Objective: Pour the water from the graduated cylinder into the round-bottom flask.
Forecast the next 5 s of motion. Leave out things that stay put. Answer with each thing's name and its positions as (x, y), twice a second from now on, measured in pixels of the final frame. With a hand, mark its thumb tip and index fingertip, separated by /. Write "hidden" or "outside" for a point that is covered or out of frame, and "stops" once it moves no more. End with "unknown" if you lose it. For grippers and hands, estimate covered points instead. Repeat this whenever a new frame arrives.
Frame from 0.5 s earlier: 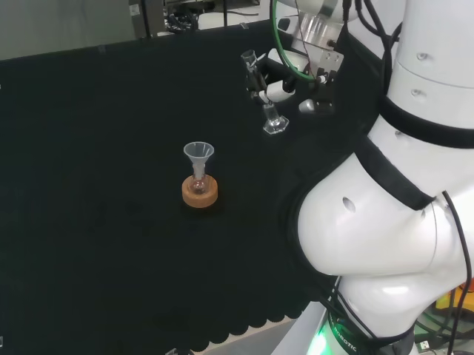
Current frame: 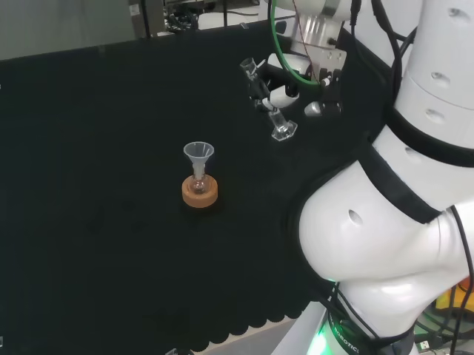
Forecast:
clear glass graduated cylinder: (267, 99) (270, 113) (273, 127) (276, 141) (276, 151) (270, 150) (262, 150) (260, 147) (258, 143) (255, 143) (253, 143)
white and black robot hand: (258, 104)/(253, 87) (260, 118)/(255, 102) (263, 132)/(257, 116) (265, 146)/(259, 131) (267, 158)/(257, 143) (262, 158)/(250, 144) (254, 158)/(242, 146) (253, 156)/(238, 145) (251, 152)/(236, 142) (249, 152)/(234, 143) (247, 152)/(231, 144)

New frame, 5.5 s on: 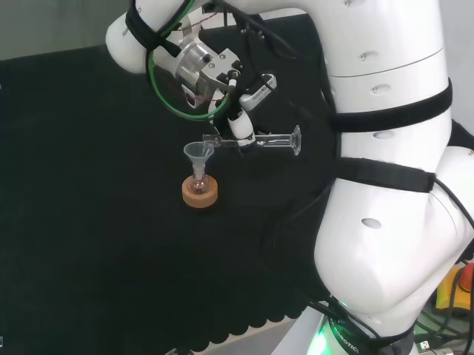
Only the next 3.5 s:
white and black robot hand: (245, 151)/(228, 143) (247, 149)/(229, 142) (248, 147)/(230, 141) (246, 146)/(229, 140) (244, 146)/(227, 140) (243, 146)/(226, 138) (247, 143)/(232, 133) (250, 142)/(235, 130)

